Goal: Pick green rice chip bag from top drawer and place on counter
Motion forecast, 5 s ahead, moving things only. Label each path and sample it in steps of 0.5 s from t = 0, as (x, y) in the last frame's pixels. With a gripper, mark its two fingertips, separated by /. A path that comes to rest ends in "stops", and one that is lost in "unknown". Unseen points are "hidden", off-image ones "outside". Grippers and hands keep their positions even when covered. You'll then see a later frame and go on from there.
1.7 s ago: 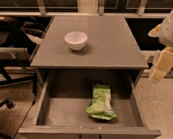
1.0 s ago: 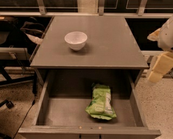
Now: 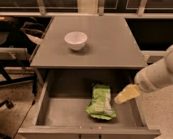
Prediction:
green rice chip bag: (101, 102) (101, 102) (101, 102) (101, 102) (101, 102) (101, 102) (101, 102) (102, 102) (104, 99) stops
robot gripper with tan fingers: (116, 101)/(137, 77) (110, 104)/(130, 83) (105, 105)/(125, 85) (101, 105)/(120, 86) (97, 106)/(116, 87) (97, 108)/(115, 90) (96, 109)/(114, 93) (97, 109)/(112, 95) (99, 107)/(110, 97) (99, 108)/(107, 99) (99, 108)/(105, 100)

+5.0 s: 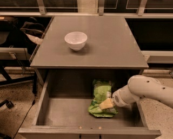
green rice chip bag: (103, 99) (102, 95) (101, 91) (101, 88) (99, 86) (96, 76) (95, 66) (97, 58) (99, 55) (101, 50) (109, 38)
robot gripper with tan fingers: (99, 108)/(105, 100) (100, 102)/(105, 95) (101, 96)/(105, 90) (102, 92)/(105, 85) (100, 89)/(104, 81) (97, 80)/(100, 72) (95, 71)/(99, 63) (95, 63)/(100, 55) (97, 60)/(102, 52) (100, 55)/(105, 48) (110, 44)/(115, 36)

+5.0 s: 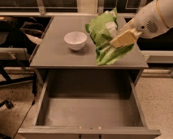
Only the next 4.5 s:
green rice chip bag: (109, 38) (112, 36) (114, 34) (116, 32) (121, 29) (124, 31) (122, 36) (121, 39) stops
robot gripper with tan fingers: (110, 44)/(115, 36) (114, 41)/(118, 34) (117, 39)/(121, 31) (118, 37)/(123, 30) (122, 33)/(127, 27) (124, 36)/(128, 30) (121, 40)/(126, 34) (120, 42)/(125, 37) (121, 42)/(127, 36) (121, 42)/(128, 34)

